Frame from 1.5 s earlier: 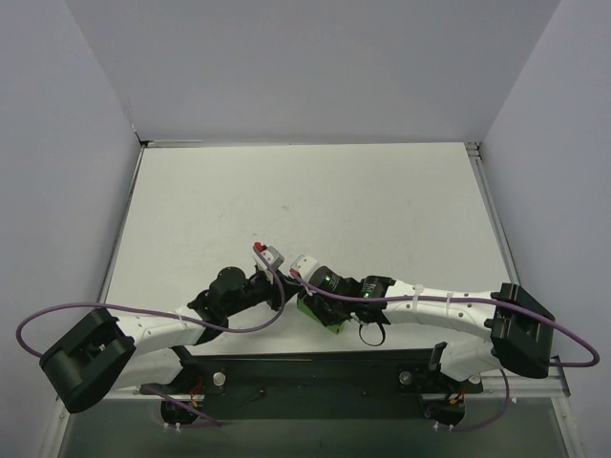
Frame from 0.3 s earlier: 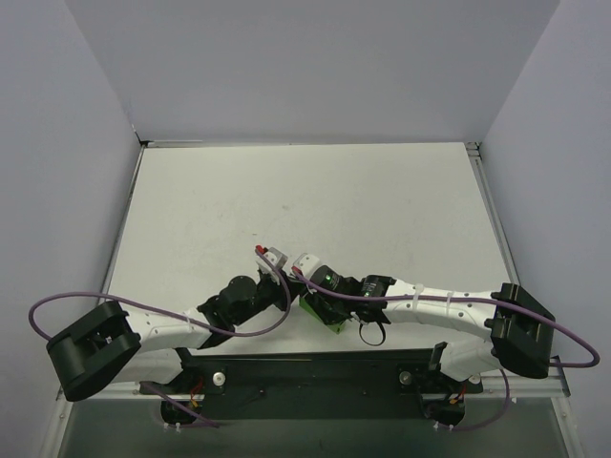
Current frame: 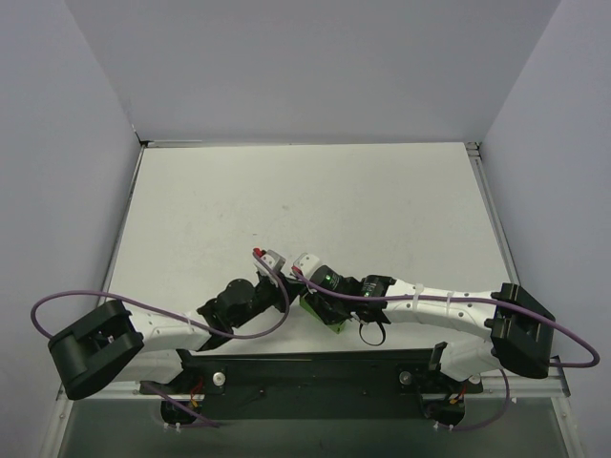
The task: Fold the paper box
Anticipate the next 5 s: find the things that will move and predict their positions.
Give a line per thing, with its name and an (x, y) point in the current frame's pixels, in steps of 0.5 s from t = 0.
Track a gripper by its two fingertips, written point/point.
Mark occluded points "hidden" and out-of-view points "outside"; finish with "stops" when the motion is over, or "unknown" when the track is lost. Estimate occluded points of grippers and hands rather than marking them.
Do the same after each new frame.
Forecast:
green paper box: (324, 312) (324, 312) (324, 312) (324, 312) (324, 312) (325, 312) (327, 311) (329, 309) (334, 312) (336, 319) (321, 324)
robot's left gripper: (305, 284)/(305, 284) (303, 286)/(303, 286) (305, 285)/(305, 285) (303, 286)/(303, 286) (306, 286)/(306, 286) (304, 287)/(304, 287) (308, 285)/(308, 285) (308, 285)/(308, 285) (310, 283)/(310, 283) (310, 299)/(310, 299) (288, 313)/(288, 313)
robot's right gripper: (317, 311)/(324, 303) (317, 311)/(324, 303) (317, 311)/(324, 303) (317, 311)/(324, 303) (318, 311)/(325, 303) (319, 310)/(326, 302) (322, 308)/(328, 301) (323, 307)/(329, 299) (325, 306)/(336, 295) (337, 309)/(358, 293) (334, 303)/(357, 289)

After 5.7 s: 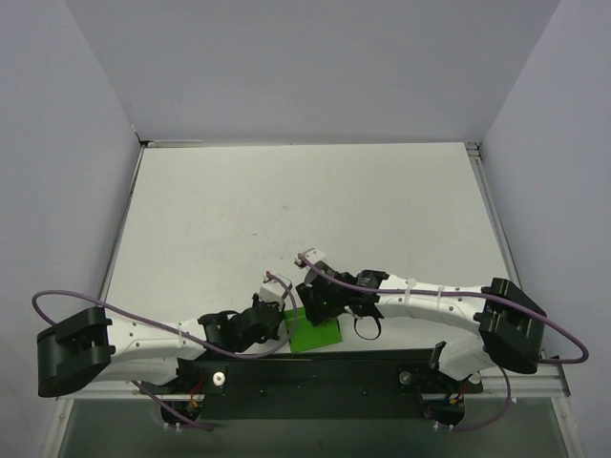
green paper box: (313, 328) (309, 326) (309, 325) (309, 325) (312, 326) (319, 328) (326, 330) (329, 330) stops
robot's left gripper: (283, 314)/(283, 314) (273, 308)/(277, 309) (263, 304)/(283, 309) (271, 307)/(281, 308) (281, 316)/(282, 316) (285, 318)/(285, 318) (300, 307)/(300, 307) (304, 306)/(304, 306) stops
robot's right gripper: (309, 316)/(321, 308) (304, 310)/(317, 303) (305, 310)/(319, 304) (305, 310)/(319, 304) (306, 309)/(320, 304) (308, 303)/(331, 293) (312, 313)/(329, 289) (319, 329)/(330, 300) (318, 340)/(326, 308) (320, 345)/(326, 311) (324, 331)/(326, 319)

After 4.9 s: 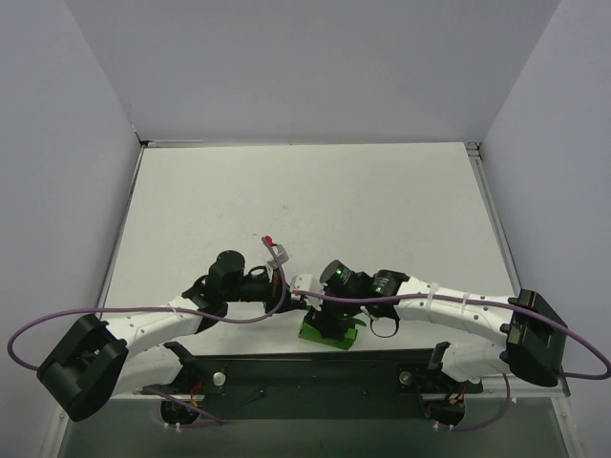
green paper box: (330, 328) (333, 325) (336, 324) (337, 324) (336, 323) (336, 323) (337, 323) (339, 319) (340, 313) (338, 306) (336, 302)
robot's left gripper: (306, 303)/(306, 303) (297, 282)/(304, 294) (294, 287)/(304, 301) (305, 299)/(311, 310) (310, 293)/(315, 302) (312, 295)/(315, 300) (312, 298)/(313, 299) (315, 296)/(315, 296) (316, 288)/(316, 288) (311, 285)/(311, 285) (304, 297)/(304, 297)
robot's right gripper: (323, 335)/(326, 319) (324, 327)/(327, 317) (329, 328)/(332, 318) (328, 325)/(331, 315) (328, 327)/(331, 317) (328, 327)/(331, 317) (329, 325)/(332, 315) (331, 320)/(335, 310) (331, 312)/(336, 302) (327, 307)/(333, 298) (327, 300)/(334, 292)

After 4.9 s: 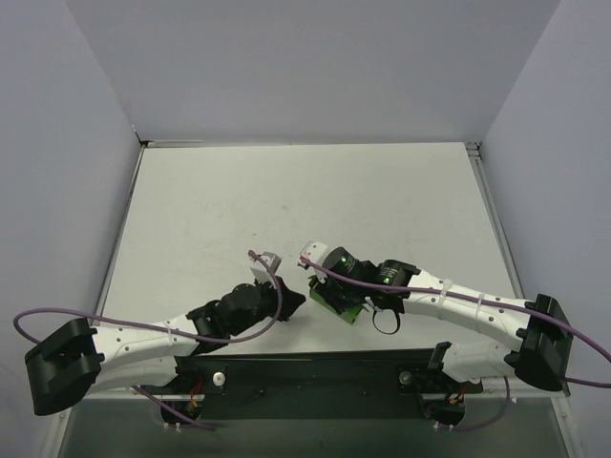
green paper box: (337, 301) (335, 306) (331, 311) stops
robot's left gripper: (304, 296)/(304, 296) (296, 281)/(302, 285) (305, 285)/(312, 294) (309, 279)/(313, 286) (307, 282)/(310, 287) (308, 284)/(308, 284) stops
robot's right gripper: (328, 301)/(334, 292) (325, 304)/(331, 295) (321, 310)/(327, 301) stops

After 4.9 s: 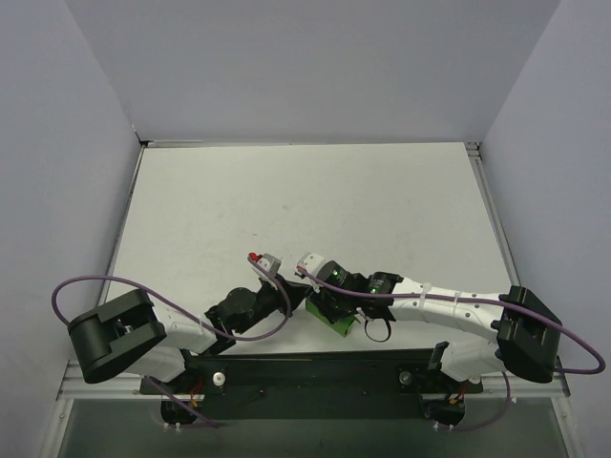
green paper box: (331, 314) (331, 314) (331, 314) (331, 314) (332, 315) (332, 315) (333, 316) (335, 317) (332, 327) (330, 335) (330, 333)
robot's left gripper: (311, 288)/(311, 288) (311, 287)/(311, 287) (310, 288)/(310, 288) (310, 288)/(310, 288) (311, 287)/(311, 287) (311, 288)/(311, 288) (312, 290)/(312, 290) (314, 292)/(314, 292) (317, 296)/(317, 296) (308, 321)/(308, 321) (301, 318)/(301, 318)
robot's right gripper: (322, 310)/(329, 303) (322, 310)/(329, 302) (322, 310)/(329, 302) (322, 311)/(328, 303) (322, 310)/(329, 303) (322, 311)/(329, 303) (324, 311)/(330, 304) (325, 313)/(332, 305) (329, 316)/(337, 308) (321, 306)/(333, 296) (320, 307)/(337, 291)

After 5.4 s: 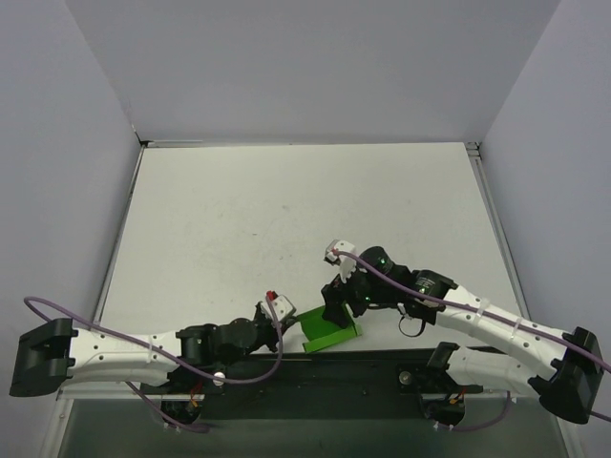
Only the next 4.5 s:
green paper box: (328, 328) (327, 336) (321, 343) (321, 345) (316, 348) (309, 335) (303, 308) hidden hidden (311, 302)
robot's left gripper: (295, 318)/(295, 318) (295, 323)/(295, 323) (294, 318)/(294, 318) (296, 320)/(296, 320) (294, 321)/(294, 321) (287, 317)/(287, 317) (275, 285)/(275, 285) (278, 270)/(278, 270) (273, 257)/(283, 263) (249, 261)/(272, 274)
robot's right gripper: (324, 316)/(340, 295) (316, 338)/(326, 311) (316, 359)/(325, 326) (316, 355)/(327, 325) (317, 344)/(321, 336) (311, 338)/(316, 329) (299, 300)/(306, 291) (303, 292)/(309, 284) (300, 292)/(306, 284) (314, 303)/(320, 294)

